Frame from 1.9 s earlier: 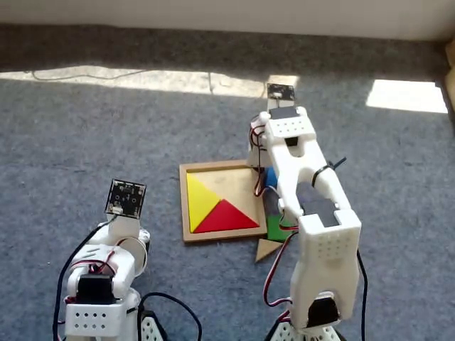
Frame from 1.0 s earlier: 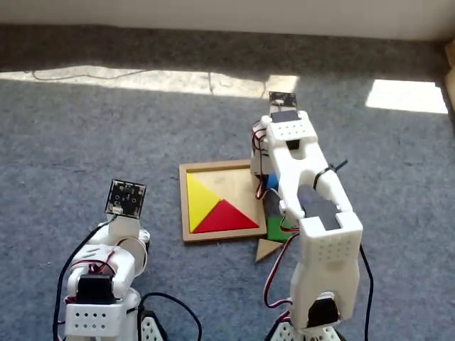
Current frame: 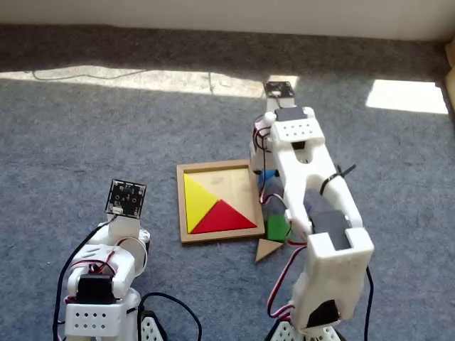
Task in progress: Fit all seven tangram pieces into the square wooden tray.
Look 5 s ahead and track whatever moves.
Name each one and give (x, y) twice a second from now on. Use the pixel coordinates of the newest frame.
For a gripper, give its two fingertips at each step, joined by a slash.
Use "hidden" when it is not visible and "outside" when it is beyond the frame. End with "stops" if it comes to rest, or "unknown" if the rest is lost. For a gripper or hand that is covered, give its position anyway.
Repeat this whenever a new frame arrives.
small blue triangle: (269, 175) (248, 179) (227, 183) (223, 183) (223, 183) (216, 182) (202, 179) (193, 175) stops
right gripper: (262, 173)/(277, 170) (242, 174)/(256, 175) (221, 176)/(235, 179) (216, 176)/(232, 179) (226, 182)/(239, 183) (225, 187)/(236, 187) (209, 186)/(219, 184) (200, 183)/(210, 180) (230, 184)/(241, 183) (257, 199)/(273, 199) (265, 221)/(287, 222)

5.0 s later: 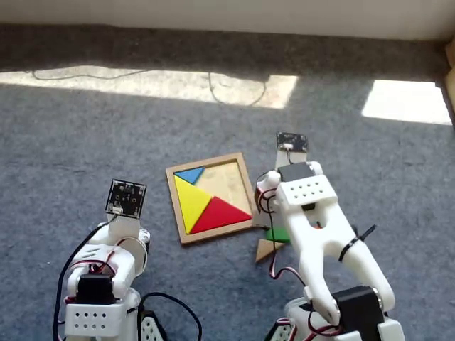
green square: (279, 228) (279, 228) (281, 230) hidden hidden hidden hidden hidden hidden (221, 171) (213, 174)
right gripper: (265, 221)/(287, 222) (265, 227)/(292, 227) (269, 228)/(293, 229) (267, 222)/(289, 221) (261, 212)/(282, 206) (255, 201)/(274, 191) (225, 185)/(242, 171) (218, 195)/(233, 179) (216, 187)/(231, 176) (225, 175)/(238, 172) (213, 181)/(225, 177)

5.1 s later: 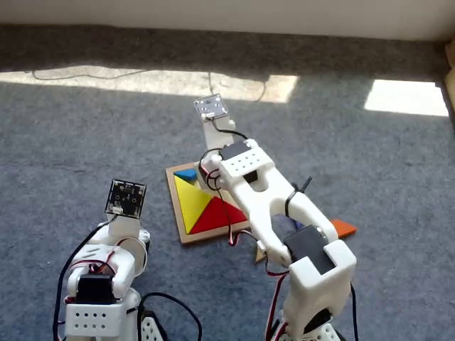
green square: hidden hidden (216, 173) (212, 176) (208, 179) (205, 181) hidden hidden (208, 180) stops
right gripper: (210, 183)/(222, 178) (210, 182)/(222, 178) (230, 173)/(240, 170) (223, 176)/(233, 173) (216, 179)/(226, 176) (211, 183)/(220, 179) (207, 187)/(217, 184) (204, 188)/(213, 184) (218, 189)/(228, 186) (248, 215)/(260, 212) (257, 235)/(275, 237)

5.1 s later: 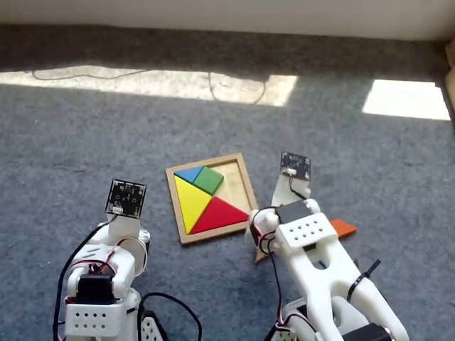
right gripper: (257, 238)/(277, 242) (255, 248)/(279, 251) (255, 248)/(279, 251) (258, 242)/(279, 248) (265, 239)/(281, 244) (267, 233)/(283, 233) (262, 225)/(278, 220) (232, 206)/(247, 199) (226, 194)/(241, 187) (224, 190)/(238, 183) (223, 192)/(238, 185)

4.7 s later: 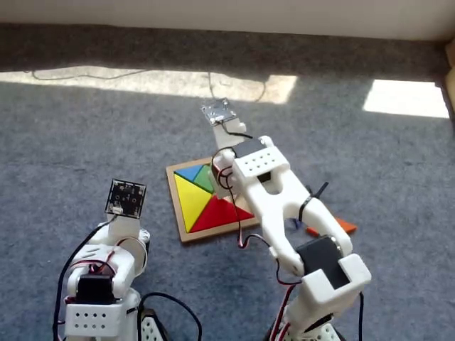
small tan triangle: hidden hidden hidden hidden hidden (193, 135) (184, 122) stops
left gripper: (128, 253)/(138, 254) (128, 253)/(138, 254) (128, 253)/(138, 254) (128, 253)/(138, 254) (128, 253)/(138, 254) (121, 245)/(130, 246) (108, 232)/(118, 232) (94, 204)/(103, 206) (109, 197)/(120, 199) (129, 165)/(139, 169) (158, 133)/(169, 137)
right gripper: (223, 190)/(238, 184) (223, 193)/(237, 186) (218, 194)/(233, 188) (222, 193)/(236, 187) (224, 191)/(237, 185) (229, 187)/(238, 183) (232, 186)/(242, 182) (268, 209)/(278, 207) (293, 241)/(303, 240) (298, 263)/(308, 263) (303, 260)/(313, 260)

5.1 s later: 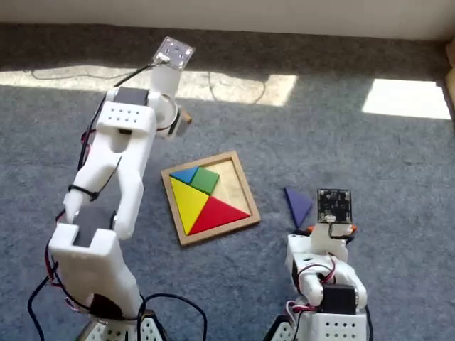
left gripper: (165, 127)/(176, 131) (170, 119)/(183, 124) (173, 118)/(187, 123) (175, 117)/(191, 121) (176, 117)/(190, 123) (177, 117)/(192, 124) (178, 118)/(195, 124) (178, 117)/(194, 124) (179, 116)/(191, 123) (186, 119)/(197, 128) (193, 126)/(204, 136)

